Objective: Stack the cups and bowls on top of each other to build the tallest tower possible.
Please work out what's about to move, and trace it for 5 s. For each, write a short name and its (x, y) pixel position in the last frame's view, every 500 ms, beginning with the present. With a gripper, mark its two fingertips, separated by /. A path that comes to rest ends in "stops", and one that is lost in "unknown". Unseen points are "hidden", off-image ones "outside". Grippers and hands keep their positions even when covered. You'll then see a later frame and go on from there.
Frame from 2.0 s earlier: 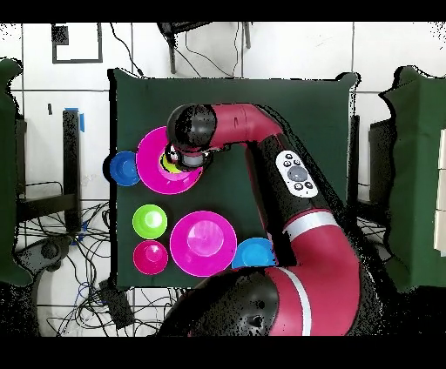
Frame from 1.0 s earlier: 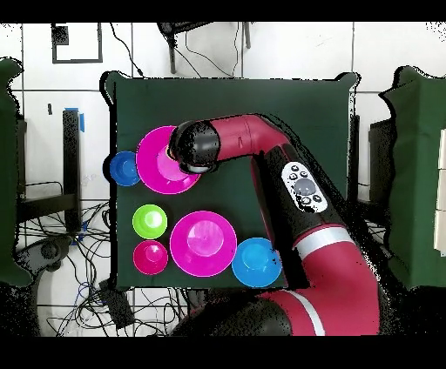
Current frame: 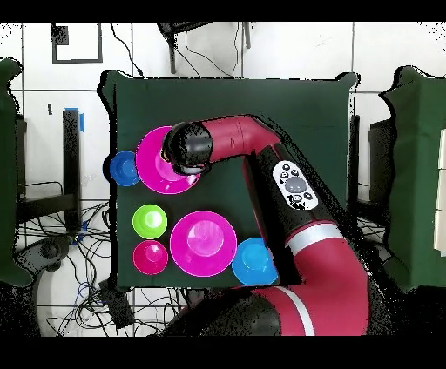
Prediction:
small lime green cup: hidden hidden (160, 176) (157, 180) (158, 179) (160, 178) (159, 174) (159, 168) (158, 165) (157, 170) (157, 175)
large pink bowl: (169, 160) (169, 160) (167, 162) (158, 161) stops
dark blue cup: (126, 168) (126, 168) (124, 170) (116, 174) stops
gripper: (187, 152)/(187, 152) (176, 158)/(176, 158) (163, 178)/(163, 178) (168, 179)/(168, 179) (168, 178)/(168, 178) (171, 176)/(171, 176) (171, 172)/(171, 172) (170, 164)/(170, 164) (170, 163)/(170, 163) (171, 172)/(171, 172) (171, 176)/(171, 176)

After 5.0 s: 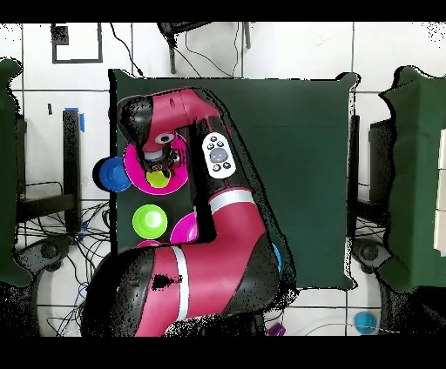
small lime green cup: (157, 175) (157, 175) (157, 172) (157, 170) (155, 170) (155, 170) (154, 170) (152, 166) stops
gripper: (171, 175)/(171, 175) (170, 176)/(170, 176) (170, 173)/(170, 173) (170, 168)/(170, 168) (168, 168)/(168, 168) (168, 168)/(168, 168) (167, 168)/(167, 168) (161, 169)/(173, 167) stops

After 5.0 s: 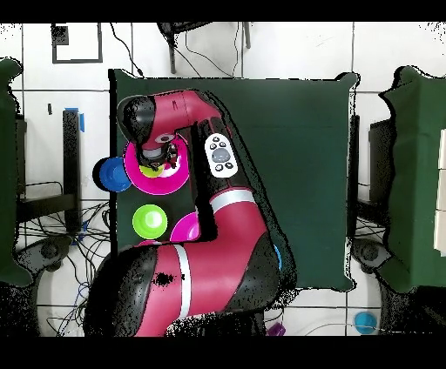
gripper: (158, 169)/(171, 167) (156, 170)/(169, 169) (154, 169)/(167, 168) (150, 163)/(163, 162) (151, 165)/(164, 163) (151, 166)/(165, 164) (154, 167)/(167, 166) (162, 168)/(176, 167) (183, 165)/(199, 164) (216, 175)/(233, 175) (244, 189)/(260, 189)

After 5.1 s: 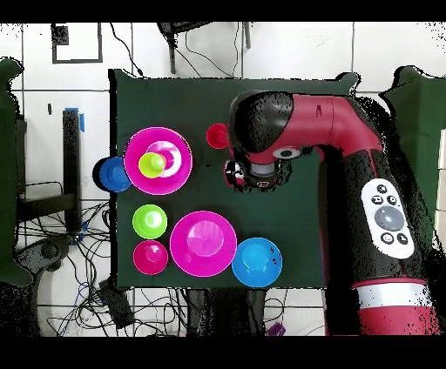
gripper: (244, 190)/(261, 190) (247, 193)/(262, 193) (253, 202)/(268, 200) (249, 210)/(263, 207) (249, 213)/(262, 210) (254, 216)/(267, 211) (263, 218)/(275, 213) (263, 223)/(275, 217) (261, 224)/(273, 219) (265, 221)/(267, 220) (266, 221)/(266, 221)

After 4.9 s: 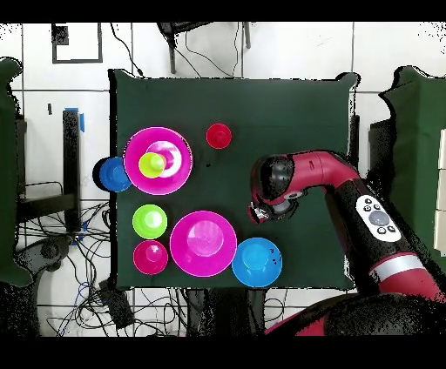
gripper: (266, 221)/(266, 221) (266, 221)/(266, 221) (267, 221)/(267, 221) (262, 223)/(273, 218) (265, 224)/(276, 218) (267, 223)/(279, 218) (267, 226)/(278, 221) (265, 229)/(276, 224) (266, 233)/(277, 227) (265, 235)/(276, 229) (263, 240)/(273, 233)

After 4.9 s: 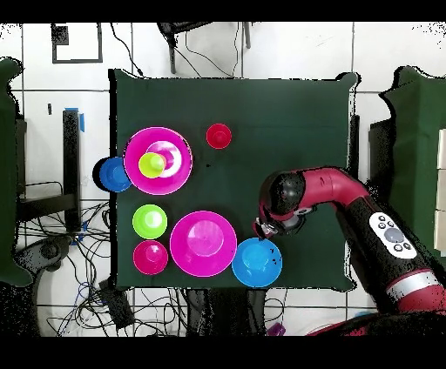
light blue bowl: (256, 262) (256, 262) (256, 262) (254, 262) (256, 258) (261, 249) (264, 247) (248, 244) (226, 230) (211, 212) (199, 201)
gripper: (263, 238)/(274, 232) (263, 245)/(272, 238) (264, 246)/(267, 244) (265, 246)/(265, 246) (267, 245)/(267, 245) (282, 240)/(282, 240) (288, 240)/(288, 240) (269, 237)/(269, 237) (247, 221)/(247, 221) (234, 205)/(234, 205) (219, 191)/(219, 191)

